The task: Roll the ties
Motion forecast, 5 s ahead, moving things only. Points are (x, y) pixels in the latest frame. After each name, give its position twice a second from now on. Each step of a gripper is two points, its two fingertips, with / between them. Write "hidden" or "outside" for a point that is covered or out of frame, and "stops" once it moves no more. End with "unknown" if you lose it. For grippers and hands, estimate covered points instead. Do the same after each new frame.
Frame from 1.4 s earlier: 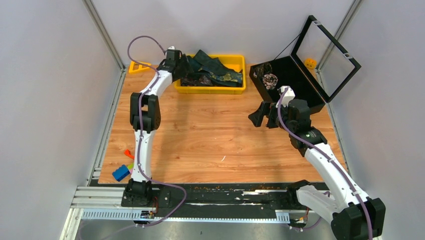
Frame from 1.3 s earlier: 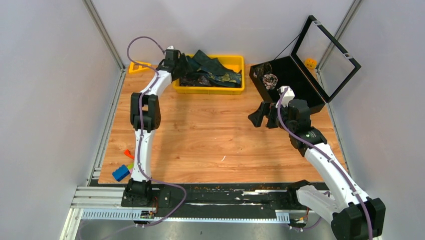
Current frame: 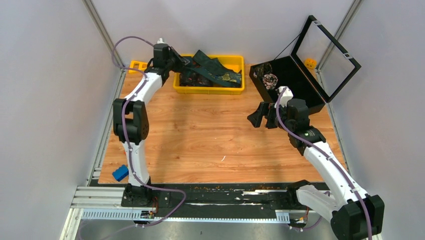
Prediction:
dark green tie: (197, 71) (194, 74) (177, 78) (169, 110) (161, 142) (170, 151) (199, 142) (203, 141) stops
robot's left gripper: (188, 61)/(188, 61) (188, 64)/(188, 64) (168, 63)/(168, 63) (126, 65)/(126, 65) (155, 88)/(155, 88) (192, 115)/(192, 115) (220, 128)/(232, 131) (213, 133)/(232, 140) (175, 139)/(195, 146) (164, 141)/(183, 149) (166, 141)/(185, 150)
robot's right gripper: (248, 117)/(265, 116) (249, 117)/(265, 116) (247, 119)/(263, 116) (247, 118)/(263, 115) (248, 118)/(264, 115) (249, 118)/(266, 116) (259, 113)/(278, 113) (255, 114)/(273, 114) (227, 121)/(242, 115) (215, 115)/(227, 107) (215, 119)/(216, 118)

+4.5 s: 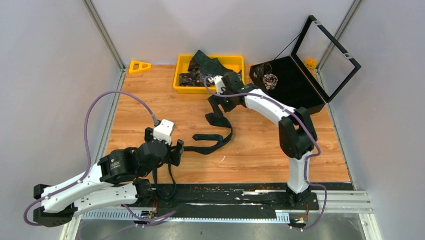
dark green tie: (205, 143) (206, 140) (207, 138) (209, 137) (212, 135) (212, 135) (212, 135) (212, 135) (213, 135) (216, 131) (216, 131)
robot's left gripper: (164, 141)/(183, 149) (166, 141)/(185, 150) (165, 141)/(184, 149) (164, 141)/(183, 149) (165, 141)/(184, 150) (169, 143)/(188, 151) (179, 157)/(186, 160) (194, 147)/(194, 147) (189, 147)/(195, 151) (175, 140)/(189, 146) (169, 141)/(183, 148)
robot's right gripper: (216, 115)/(227, 107) (215, 119)/(216, 118) (224, 98)/(225, 98) (232, 99)/(240, 98) (242, 89)/(252, 87) (233, 110)/(242, 108) (230, 120)/(239, 119) (230, 122)/(239, 120) (235, 117)/(244, 115) (215, 109)/(224, 104) (217, 115)/(225, 108)

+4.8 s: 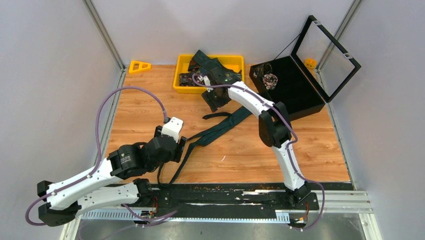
robot's right gripper: (214, 111)/(223, 105) (218, 118)/(226, 111) (222, 116)/(225, 114) (247, 108)/(254, 106) (239, 106)/(254, 105) (243, 98)/(252, 99) (242, 96)/(251, 96) (247, 97)/(249, 97) (257, 99)/(258, 99) (260, 96)/(267, 97) (246, 100)/(257, 100)

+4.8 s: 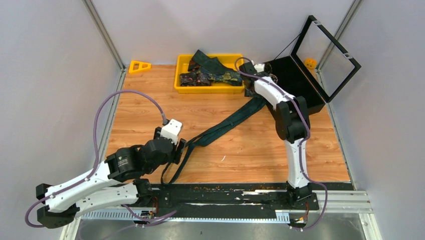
robot's left gripper: (170, 141)/(184, 148) (161, 158)/(178, 159) (156, 171)/(171, 168) (158, 173)/(170, 170) (163, 168)/(174, 167) (164, 163)/(176, 161) (160, 145)/(170, 143) (169, 151)/(175, 150) (177, 151)/(181, 151) (176, 152)/(181, 152) (168, 146)/(176, 145)
robot's right gripper: (253, 96)/(264, 97) (233, 114)/(243, 113) (229, 124)/(239, 122) (226, 121)/(234, 120) (231, 103)/(239, 103) (232, 104)/(241, 102) (225, 132)/(230, 131) (208, 156)/(211, 154) (192, 149)/(195, 148) (191, 149)/(194, 147) (197, 129)/(201, 127)

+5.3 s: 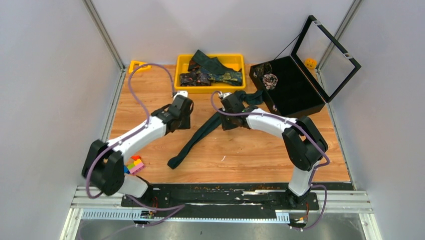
robot's left gripper: (180, 124)/(187, 124) (195, 116)/(201, 117) (202, 117)/(207, 118) (212, 122)/(216, 122) (215, 126)/(218, 126) (216, 125)/(220, 125) (220, 129)/(223, 128) (209, 126)/(214, 125) (194, 143)/(199, 143) (192, 159)/(197, 159) (189, 153)/(194, 153)
robot's right gripper: (223, 128)/(227, 126) (221, 129)/(224, 128) (217, 127)/(220, 126) (216, 126)/(218, 126) (219, 129)/(221, 129) (220, 131)/(224, 130) (228, 126)/(232, 125) (227, 125)/(231, 124) (221, 110)/(224, 109) (229, 108)/(232, 108) (233, 106)/(236, 106)

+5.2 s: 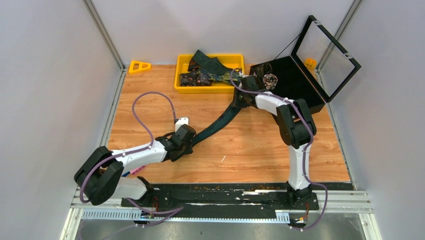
robot's left gripper: (185, 148)/(190, 147) (170, 147)/(187, 145) (159, 160)/(171, 152) (161, 166)/(168, 155) (155, 166)/(160, 156) (155, 164)/(160, 156) (159, 162)/(164, 154) (164, 161)/(166, 156) (164, 158)/(165, 157) (162, 158)/(162, 158) (161, 159)/(161, 159)
robot's right gripper: (232, 106)/(235, 106) (227, 105)/(231, 105) (226, 119)/(232, 119) (226, 131)/(232, 130) (227, 131)/(232, 130) (228, 130)/(232, 129) (228, 131)/(232, 130) (228, 131)/(232, 131) (228, 132)/(232, 131) (227, 131)/(231, 130) (198, 136)/(202, 135)

